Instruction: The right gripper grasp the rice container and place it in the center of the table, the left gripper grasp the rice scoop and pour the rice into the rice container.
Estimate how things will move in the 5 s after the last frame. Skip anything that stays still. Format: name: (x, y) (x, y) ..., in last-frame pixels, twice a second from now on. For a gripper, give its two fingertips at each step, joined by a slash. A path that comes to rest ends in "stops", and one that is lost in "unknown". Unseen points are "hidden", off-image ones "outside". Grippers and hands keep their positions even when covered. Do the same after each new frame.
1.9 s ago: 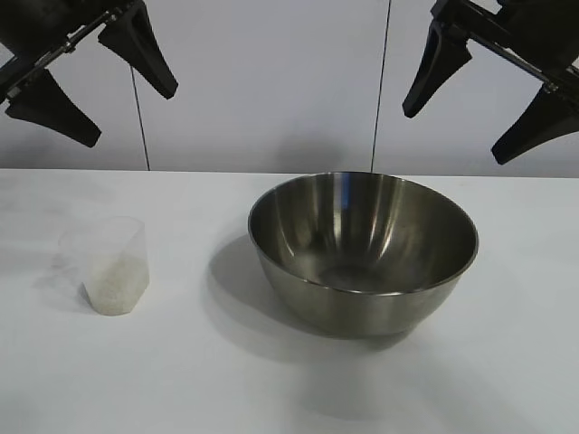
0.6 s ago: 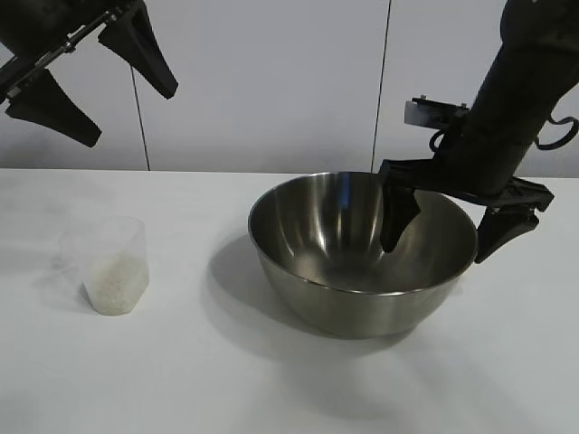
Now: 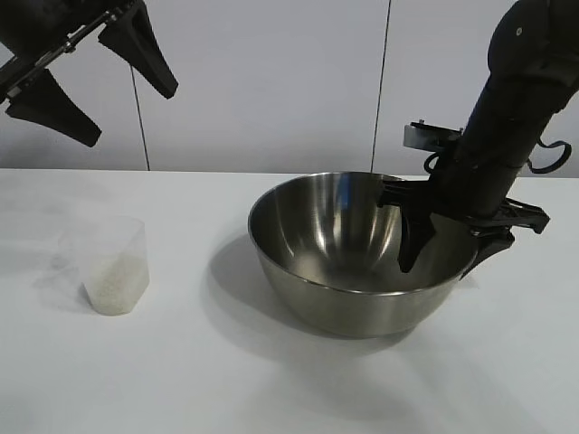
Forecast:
stainless steel bowl: (363, 254) (344, 258) (320, 229) (257, 253) (250, 274) (250, 278) stops
right gripper: (405, 269)/(459, 278) (414, 269)/(436, 271) (398, 248)/(409, 251) (345, 268)/(357, 269) (341, 283)/(353, 282) (319, 275)/(373, 281) (318, 221)/(408, 233) (427, 143)/(523, 150) (553, 53)/(575, 57) outside outside

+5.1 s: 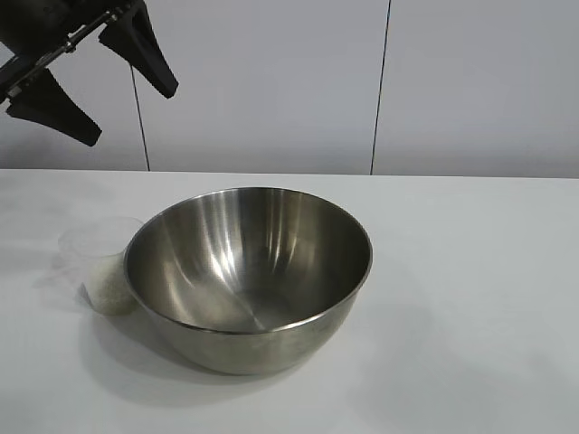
left gripper: (95, 141)/(173, 92) (95, 141)/(173, 92) (96, 138)/(173, 90) (97, 132)/(174, 85) (91, 102)/(169, 60) (90, 34)/(153, 6) (88, 65)/(104, 43) (25, 147)/(0, 144) (11, 223)/(1, 214) (58, 286)/(15, 283) (68, 281)/(26, 282)

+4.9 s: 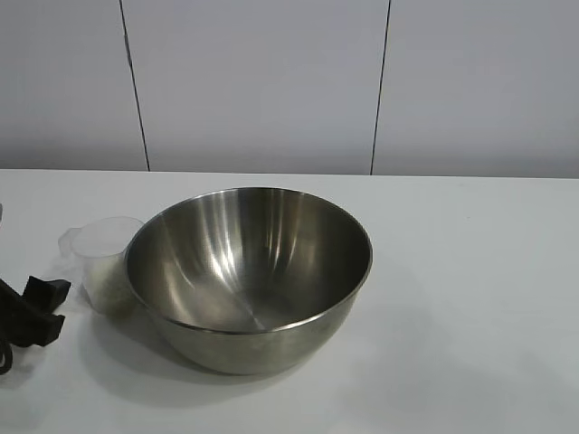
clear plastic measuring cup: (107, 264) (107, 264) (107, 264) (108, 263) (109, 263) (109, 264) (99, 258) (97, 232) (105, 152) (191, 166) (213, 182)
left gripper: (69, 285)/(27, 286) (66, 266)/(18, 263) (78, 301)/(17, 274) (84, 291)/(26, 263) (87, 281)/(33, 252) (91, 263)/(36, 236) (82, 239)/(57, 226) (78, 205)/(63, 198) (88, 119)/(72, 109) (189, 125)/(181, 114) (225, 145)/(224, 133)

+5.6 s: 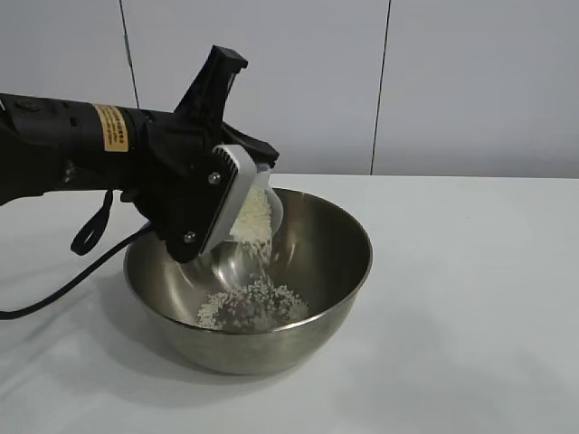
clear plastic measuring cup: (240, 201) (231, 203) (221, 196) (209, 168) (207, 162) (226, 137) (226, 75) (99, 110) (62, 189) (69, 229) (71, 265)
left gripper: (269, 168)/(276, 156) (266, 173)/(274, 161) (258, 171)/(269, 159) (247, 146)/(263, 132) (247, 144)/(262, 130) (258, 105)/(265, 94) (228, 29)/(217, 20) (68, 94)/(58, 82) (32, 172)/(16, 163) (41, 210)/(28, 200) (45, 245)/(31, 236)

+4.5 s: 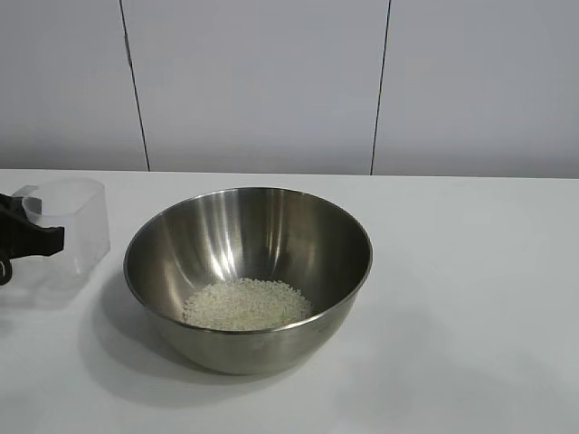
clear plastic measuring cup: (69, 228) (71, 265) (74, 271) (78, 272) stops
left gripper: (41, 209)/(28, 199) (45, 245)/(31, 236) (46, 265)/(23, 253) (46, 290)/(10, 271) (42, 293)/(0, 271) (27, 226)/(0, 212) (21, 136)/(0, 117) outside outside outside outside

